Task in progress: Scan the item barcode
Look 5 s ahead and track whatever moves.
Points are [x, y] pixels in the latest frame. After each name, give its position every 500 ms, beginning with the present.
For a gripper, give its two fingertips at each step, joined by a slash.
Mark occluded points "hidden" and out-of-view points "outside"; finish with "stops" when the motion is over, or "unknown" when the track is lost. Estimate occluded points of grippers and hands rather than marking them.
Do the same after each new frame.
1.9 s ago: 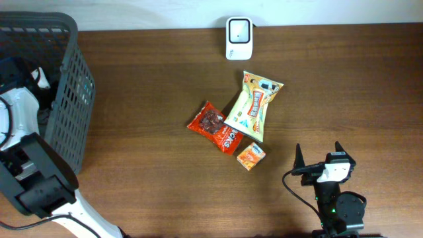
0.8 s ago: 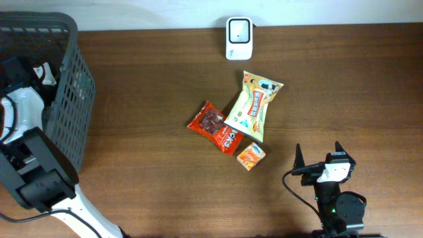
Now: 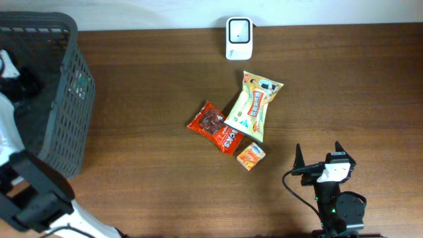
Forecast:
small teal tissue pack: [79, 84] [79, 84] [79, 84] [79, 84] hidden [63, 59] [148, 69] [229, 85] [248, 131] [251, 139] [251, 139]
robot's left gripper: [42, 84]/[42, 84] [42, 84]/[65, 68] [59, 97]/[79, 83] [75, 94]/[86, 87] [78, 93]/[79, 92] [33, 64]/[35, 63] [101, 50]/[103, 50] [225, 94]/[227, 94] [230, 116]/[254, 123] [201, 91]/[232, 95] [175, 80]/[209, 84]

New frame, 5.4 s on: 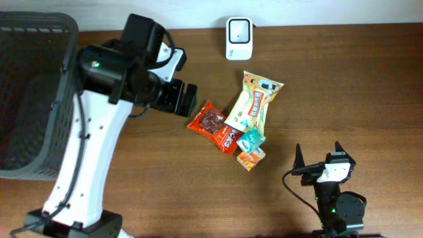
yellow snack bag: [254, 106] [254, 106] [254, 106] [254, 106] [254, 106] [254, 106] [253, 105] [249, 102] [226, 89] [204, 73] [206, 69]
red Hacks candy bag: [215, 128] [215, 128] [215, 128] [215, 128] [215, 128] [215, 129] [213, 134] [210, 139] stops
robot's left gripper: [157, 97]/[194, 104] [164, 107]/[197, 111] [174, 101]/[206, 105] [188, 87]/[220, 93] [219, 104]/[247, 111] [220, 111]/[247, 118] [223, 119]/[240, 124] [230, 123]/[230, 123] [221, 96]/[221, 96] [184, 74]/[184, 74] [199, 90]/[199, 90]

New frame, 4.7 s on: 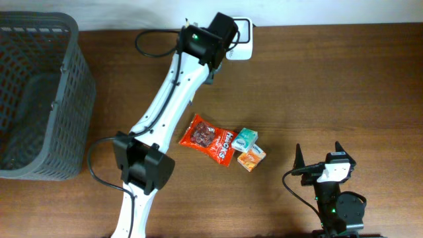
small teal tissue pack: [245, 140] [245, 140] [249, 141] [249, 141] [249, 141] [249, 141] [249, 144] [248, 148] stops
yellow snack bag: [195, 66] [214, 71] [233, 98] [233, 98] [233, 98] [235, 97] [233, 97] [230, 98] hidden hidden [188, 73]
small orange tissue pack: [251, 157] [251, 157] [252, 159] [252, 159] [252, 159] [252, 159] [252, 162] [252, 166] stops
robot's left gripper: [184, 73]/[184, 73] [213, 95]/[213, 95] [229, 96]/[242, 103] [196, 70]/[227, 71] [208, 89]/[234, 88] [215, 94]/[239, 93] [224, 97]/[235, 97] [225, 101]/[225, 101] [193, 72]/[193, 72] [197, 67]/[197, 67] [172, 65]/[172, 65]

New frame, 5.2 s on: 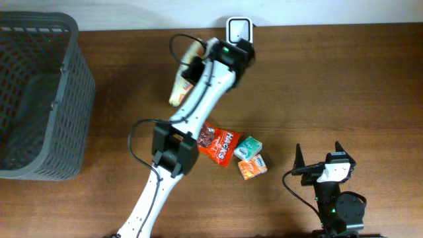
yellow snack bag: [188, 73] [202, 88] [213, 101] [213, 101] [215, 103] [219, 104] [225, 106] [233, 109] [239, 112] [239, 111] [240, 106]
robot's left gripper: [183, 74]/[183, 74] [217, 95]/[228, 104] [195, 57]/[198, 58] [210, 77]/[210, 77] [246, 103]/[246, 103] [238, 85]/[238, 85] [210, 91]/[210, 91] [245, 98]/[245, 98] [233, 91]/[233, 91] [247, 121]/[247, 121] [255, 109]/[255, 109]

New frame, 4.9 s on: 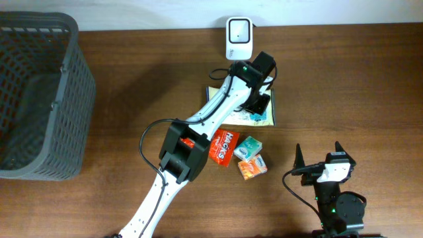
yellow snack bag: [241, 106] [238, 106] [235, 106] [247, 91] [246, 91] [245, 92] stops
robot's left gripper: [255, 110]/[255, 110] [237, 92]/[237, 92] [228, 105]/[228, 105] [239, 93]/[239, 93] [245, 76]/[245, 76] [255, 90]/[255, 90] [238, 74]/[257, 80] [172, 51]/[207, 54] [163, 38]/[199, 43] [165, 63]/[200, 66] [169, 79]/[200, 82]
robot's right gripper: [299, 145]/[335, 143] [299, 145]/[335, 143] [299, 145]/[335, 143] [299, 145]/[335, 143] [299, 145]/[335, 143] [299, 145]/[335, 143] [299, 145]/[335, 143] [299, 143]/[335, 141] [281, 160]/[308, 136] [287, 134]/[318, 120] [268, 106]/[294, 106]

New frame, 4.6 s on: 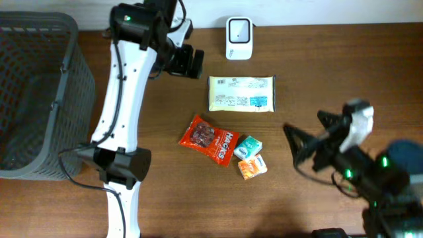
yellow snack bag: [242, 94] [242, 94] [242, 94] [243, 94] [245, 94] [241, 96] [216, 82] [178, 60] [171, 58] [182, 60] [215, 81]
robot's left gripper: [167, 71]/[200, 75] [169, 83]/[199, 85] [193, 98]/[218, 98] [193, 104]/[218, 103] [213, 103]/[230, 103] [221, 100]/[221, 100] [194, 75]/[194, 75] [149, 46]/[149, 46] [157, 59]/[157, 59] [182, 58]/[182, 58] [216, 81]/[219, 85]
robot's right gripper: [285, 121]/[316, 110] [265, 106]/[290, 108] [272, 102]/[297, 107] [306, 100]/[333, 111] stops

